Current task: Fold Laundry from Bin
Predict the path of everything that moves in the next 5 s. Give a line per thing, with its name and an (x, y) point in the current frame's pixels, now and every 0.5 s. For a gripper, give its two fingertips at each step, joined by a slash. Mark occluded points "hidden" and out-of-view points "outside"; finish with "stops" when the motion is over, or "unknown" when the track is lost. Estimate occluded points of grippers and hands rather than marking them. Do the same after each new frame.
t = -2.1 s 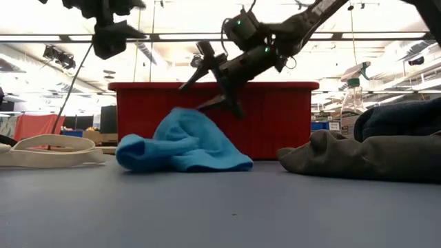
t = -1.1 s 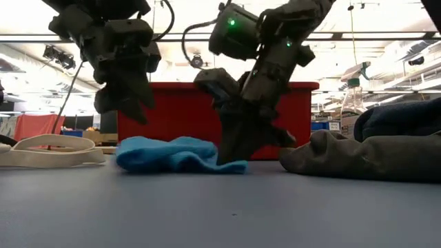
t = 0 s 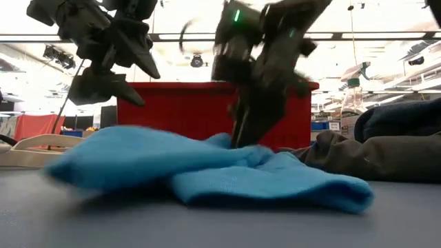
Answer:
light blue garment: (203, 169) (193, 155) (193, 155) (193, 155) (193, 152) (194, 145) (192, 145) (189, 142) (194, 135) (192, 132) (209, 140)
robot's left gripper: (143, 103)/(157, 77) (134, 114)/(146, 93) (151, 121)/(153, 120) (150, 149)/(151, 150) (163, 135)/(163, 135) (184, 104)/(184, 104) (168, 115)/(169, 115) (167, 104)/(167, 104) (178, 86)/(178, 86) (174, 81)/(175, 81) (199, 91)/(199, 91)
robot's right gripper: (237, 143)/(231, 148) (224, 140)/(230, 145) (259, 142)/(257, 145) (251, 139)/(247, 137) (245, 136)/(238, 135) (240, 151)/(234, 148) (248, 157)/(248, 157) (251, 105)/(246, 107) (249, 147)/(242, 146) (246, 134)/(246, 133) (271, 133)/(270, 133)

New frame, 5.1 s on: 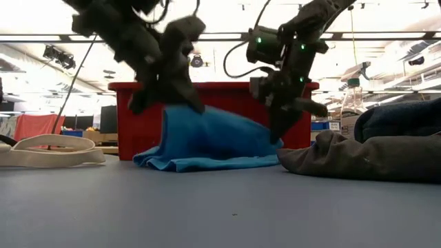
light blue garment: (212, 142) (217, 156) (204, 158) (193, 165) (193, 165) (194, 165) (194, 165) (199, 160) (210, 153) (218, 70) (191, 114)
robot's left gripper: (201, 109)/(203, 107) (204, 127)/(214, 115) (145, 169)/(158, 165) (178, 100)/(193, 75) (201, 129)/(213, 109) (206, 160)/(219, 134) (225, 167)/(234, 152) (226, 163)/(229, 159) (228, 134)/(229, 132) (217, 22)/(216, 19) (168, 119)/(167, 115)
robot's right gripper: (273, 141)/(272, 140) (262, 120)/(258, 121) (239, 153)/(245, 158) (240, 92)/(247, 104) (234, 94)/(255, 115) (247, 103)/(278, 120) (247, 129)/(274, 150) (246, 148)/(268, 173) (239, 130)/(241, 133) (232, 24)/(233, 27) (200, 111)/(203, 115)

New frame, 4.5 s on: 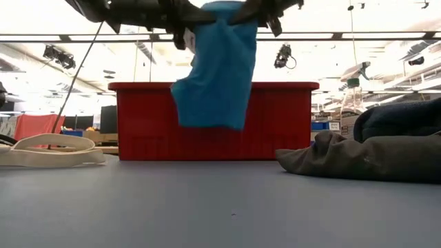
light blue garment: (218, 70) (191, 114) (176, 138) (168, 151) (167, 152) (163, 152) (164, 151) (186, 141) (289, 93) (361, 68) (380, 81)
robot's left gripper: (217, 22)/(216, 19) (168, 119)/(167, 115) (166, 136)/(168, 133) (160, 153)/(163, 150) (140, 152)/(153, 143) (121, 164)/(141, 153) (141, 167)/(161, 152) (157, 149)/(175, 130) (197, 74)/(207, 47) (214, 71)/(225, 47) (213, 74)/(224, 47)
robot's right gripper: (232, 24)/(233, 27) (200, 111)/(203, 115) (198, 121)/(201, 125) (196, 124)/(212, 146) (196, 121)/(219, 144) (195, 140)/(217, 163) (177, 146)/(191, 167) (191, 139)/(192, 141) (284, 62)/(286, 64) (361, 47)/(363, 48) (418, 61)/(421, 63)

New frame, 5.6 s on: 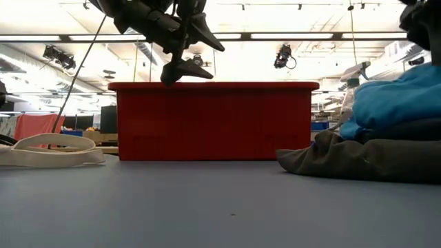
robot's left gripper: (213, 76)/(223, 49) (212, 75)/(222, 47) (211, 78)/(221, 52) (211, 66)/(222, 43) (210, 60)/(221, 39) (205, 64)/(217, 46) (195, 94)/(207, 83) (197, 126)/(210, 119) (193, 151)/(207, 146) (212, 145)/(213, 144) (222, 72)/(223, 72)
robot's right gripper: outside (420, 29)/outside (410, 57)/(414, 61) (396, 137)/(397, 138) (392, 80)/(392, 81) (408, 136)/(409, 137) (334, 49)/(340, 61) (307, 39)/(313, 51) (302, 47)/(307, 58) (299, 51)/(305, 61) (299, 51)/(303, 62)

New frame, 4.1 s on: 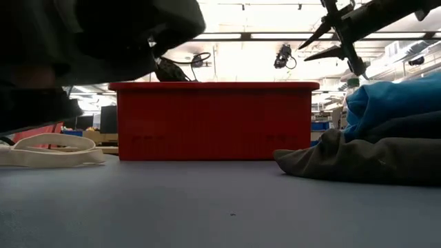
white lace garment: hidden hidden hidden (222, 38) (212, 62) (158, 114) (131, 137) (133, 138) (128, 139) (194, 113) (212, 121)
robot's left gripper: (194, 153)/(207, 149) (213, 138)/(214, 138) (220, 54)/(221, 54) (217, 4)/(217, 3) (218, 3)/(218, 2) (169, 83)/(169, 81) (121, 146)/(132, 130) (134, 117)/(146, 94) (140, 133)/(151, 118) (167, 84)/(171, 65) (158, 17)/outside
robot's right gripper: (300, 47)/(306, 58) (299, 51)/(304, 62) (299, 50)/(303, 61) (300, 46)/(303, 58) (300, 41)/(303, 54) (291, 38)/(296, 51) (247, 74)/(257, 96) (220, 113)/(240, 156) (198, 126)/(201, 135) (212, 51)/(212, 53) (268, 90)/(265, 106)

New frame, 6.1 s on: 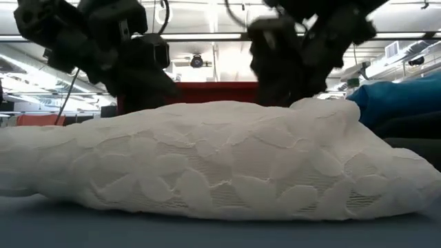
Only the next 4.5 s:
white lace garment: (217, 162) (218, 162) (220, 163) (217, 162) (207, 160) (200, 158) stops
robot's left gripper: (181, 114)/(180, 94) (153, 98)/(153, 96) (190, 120)/(193, 107) (171, 157)/(176, 152) (154, 167)/(160, 162) (182, 102)/(184, 96) (189, 141)/(191, 138) (177, 157)/(178, 155) (182, 71)/(182, 65) (127, 3)/outside
robot's right gripper: (246, 116)/(262, 136) (236, 83)/(238, 89) (217, 99)/(228, 115) (259, 147)/(269, 153) (226, 162)/(235, 170) (257, 116)/(264, 122) (243, 129)/(248, 139) (259, 144)/(265, 150) (246, 40)/(241, 50) (285, 18)/(261, 44)

